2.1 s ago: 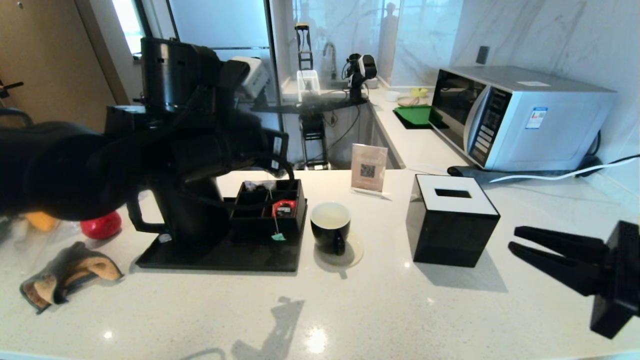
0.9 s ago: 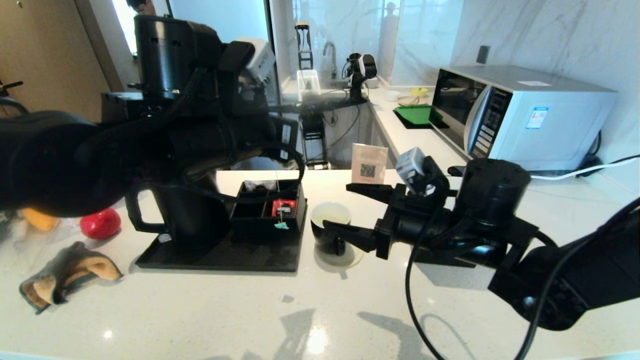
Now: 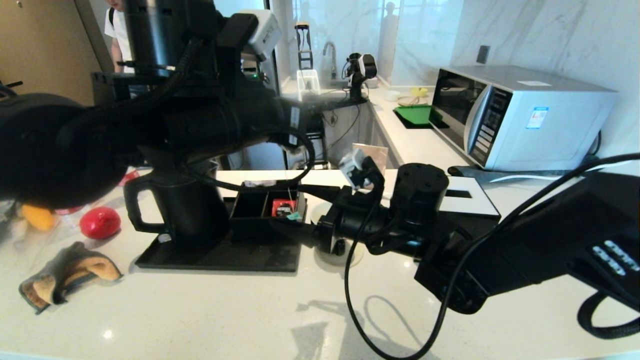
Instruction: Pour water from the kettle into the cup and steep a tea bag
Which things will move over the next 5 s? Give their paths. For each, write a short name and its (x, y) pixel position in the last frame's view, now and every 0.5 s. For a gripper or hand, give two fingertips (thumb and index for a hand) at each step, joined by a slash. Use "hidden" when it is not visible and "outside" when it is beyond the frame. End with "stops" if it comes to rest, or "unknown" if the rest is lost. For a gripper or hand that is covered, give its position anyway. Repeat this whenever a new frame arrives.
tea bag with green tag: (298, 152) (307, 152) (307, 149) (306, 144) (305, 142) (302, 141) (303, 154) (304, 172) (303, 188) (302, 201) (330, 172)
robot's left gripper: (302, 107)/(303, 107) (309, 105)/(311, 106) (311, 100)/(312, 100) (311, 95)/(312, 95) (311, 96)/(313, 96) (308, 96)/(310, 96) (310, 108)/(312, 109) (310, 129)/(312, 129) (309, 135)/(311, 135) (308, 147)/(310, 147) (292, 153)/(322, 162)
robot's right gripper: (261, 221)/(294, 186) (252, 215)/(286, 183) (253, 219)/(286, 186) (261, 210)/(280, 193) (271, 199)/(272, 198) (283, 188)/(284, 188) (296, 164)/(297, 164) (299, 134)/(300, 134) (299, 115)/(300, 115) (300, 109)/(301, 109) (301, 106)/(302, 106)

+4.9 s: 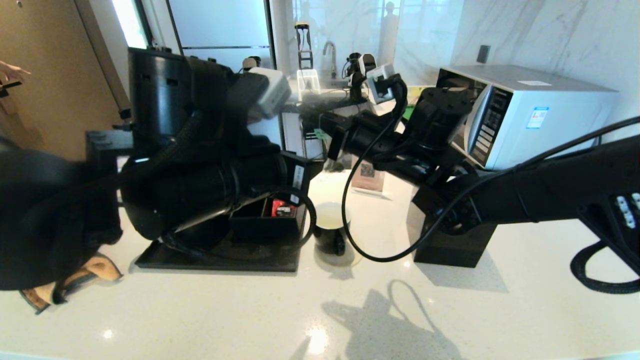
tea bag with green tag: (333, 167) (335, 174) (329, 171) (328, 168) (346, 161) (351, 160) (357, 155) (327, 172) (360, 157) (353, 181) (335, 193)
hand on the right: (20, 79)/(30, 73) (25, 81)/(35, 77) (33, 82)/(44, 78) (33, 83)/(43, 81) (34, 85)/(44, 85) (36, 86)/(47, 86) (38, 87)/(49, 85) (22, 83)/(33, 78) (11, 87)/(22, 83) stops
robot's left gripper: (294, 153)/(320, 160) (275, 172)/(321, 184) (244, 202)/(297, 210) (236, 212)/(290, 219) (254, 220)/(265, 221) (244, 238)/(245, 239) (196, 261)/(197, 260) (131, 298)/(133, 298) (69, 342)/(71, 341) outside outside
robot's right gripper: (301, 107)/(301, 107) (307, 102)/(308, 102) (310, 98)/(311, 97) (314, 95)/(315, 95) (316, 95)/(317, 95) (321, 92)/(322, 92) (323, 91)/(324, 91) (329, 82)/(329, 82) (330, 91)/(331, 91) (333, 95)/(334, 95) (335, 92)/(336, 92)

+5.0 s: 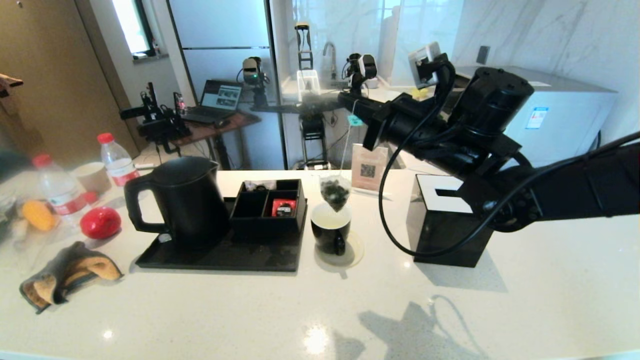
tea bag with green tag: (335, 193) (356, 172) (344, 199) (353, 187) (353, 188) (355, 191) (362, 186) (357, 193) (349, 205) (323, 244) (318, 234)
hand on the right: (12, 86)/(22, 82) (27, 84)/(39, 80) (53, 106)/(61, 107) (41, 129)/(38, 137) outside outside outside outside outside outside outside
robot's right gripper: (335, 92)/(336, 92) (337, 99)/(338, 98) (337, 104)/(338, 104) (339, 100)/(339, 100) (340, 100)/(341, 100) (344, 93)/(345, 93) (352, 103)/(352, 102) (339, 125)/(339, 125) (328, 141)/(329, 141) (311, 161)/(312, 161) (306, 163)/(307, 163)

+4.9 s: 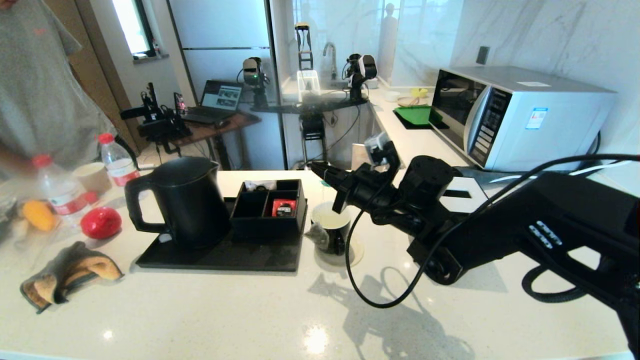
tea bag with green tag: (319, 236) (315, 220) (314, 208) (323, 216) (329, 223) (329, 226) (330, 223) (331, 213) (335, 216) (336, 220) (334, 222)
hand on the right: outside outside (145, 118)/(152, 112) (181, 103)/(186, 106) (182, 103)/(187, 106) (182, 103)/(187, 107) stops
robot's right gripper: (306, 164)/(307, 163) (302, 153)/(302, 152) (298, 147)/(299, 146) (308, 154)/(308, 154) (314, 176)/(314, 176) (314, 190)/(315, 190) (318, 172)/(318, 172) (320, 144)/(321, 144) (322, 151)/(322, 150) (324, 176)/(324, 176) (320, 173)/(321, 172)

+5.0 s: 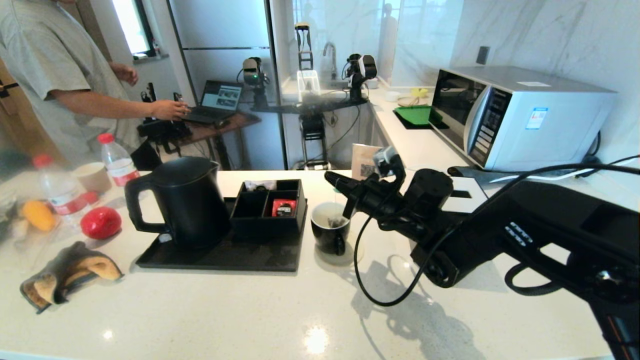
tea bag with green tag: (334, 222) (333, 210) (330, 212) (329, 225) (329, 227) (328, 224) (326, 219) (333, 219) (343, 217) (353, 215) (372, 201)
robot's right gripper: (320, 173)/(321, 172) (318, 136)/(318, 136) (311, 150)/(312, 150) (313, 187)/(313, 187) (313, 193)/(313, 193) (313, 187)/(314, 187) (314, 164)/(315, 163) (320, 148)/(321, 147) (333, 160)/(334, 159) (344, 151)/(345, 151) (364, 131)/(365, 131)

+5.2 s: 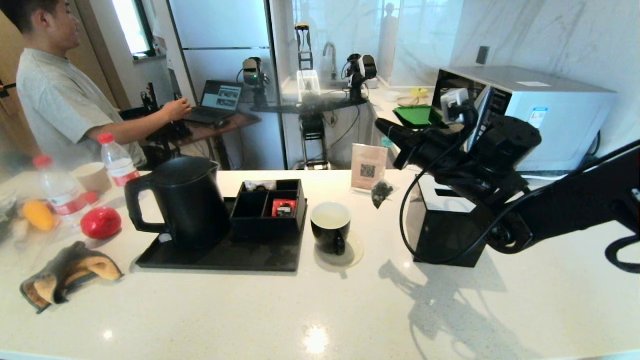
tea bag with green tag: (381, 193) (400, 170) (423, 174) (447, 180) (452, 184) (453, 189) (453, 198) (453, 209) (453, 214) stops
hand on the right: (183, 101)/(191, 107) (183, 101)/(191, 107) (182, 100)/(190, 105) (181, 99)/(188, 103) (181, 91)/(188, 95) (181, 82)/(189, 86) (193, 77)/(202, 82) (206, 73)/(216, 78) (220, 78)/(231, 85) (235, 86)/(246, 97) (237, 86)/(249, 98)
robot's right gripper: (374, 118)/(374, 118) (395, 92)/(396, 91) (425, 84)/(426, 83) (457, 101)/(457, 101) (465, 112)/(465, 112) (464, 125)/(465, 125) (458, 141)/(459, 141) (453, 155)/(454, 155) (457, 156)/(463, 155) (454, 157)/(479, 148) (459, 154)/(493, 137)

